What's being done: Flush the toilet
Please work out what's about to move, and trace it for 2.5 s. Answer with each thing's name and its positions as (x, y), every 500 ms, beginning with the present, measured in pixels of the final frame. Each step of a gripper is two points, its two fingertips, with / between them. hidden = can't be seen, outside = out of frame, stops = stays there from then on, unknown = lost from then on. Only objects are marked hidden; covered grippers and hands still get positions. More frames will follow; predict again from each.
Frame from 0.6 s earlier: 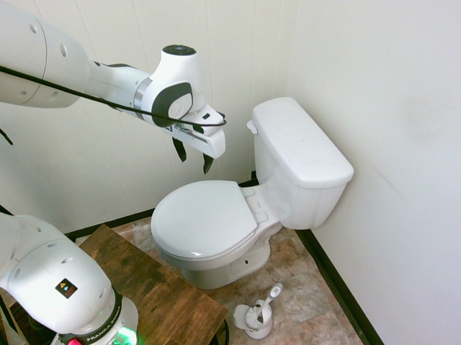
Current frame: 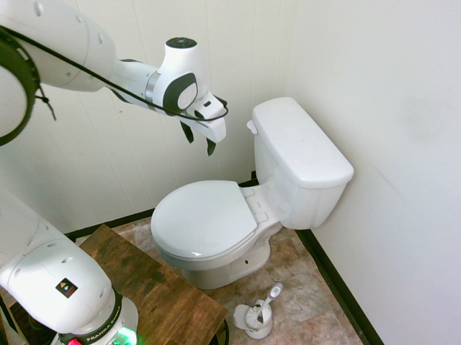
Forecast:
robot gripper: (191, 142)/(210, 155) (215, 115)/(230, 128) (232, 114)/(241, 124) (244, 116)/(249, 122) (249, 120)/(251, 122) (249, 122)/(251, 124)

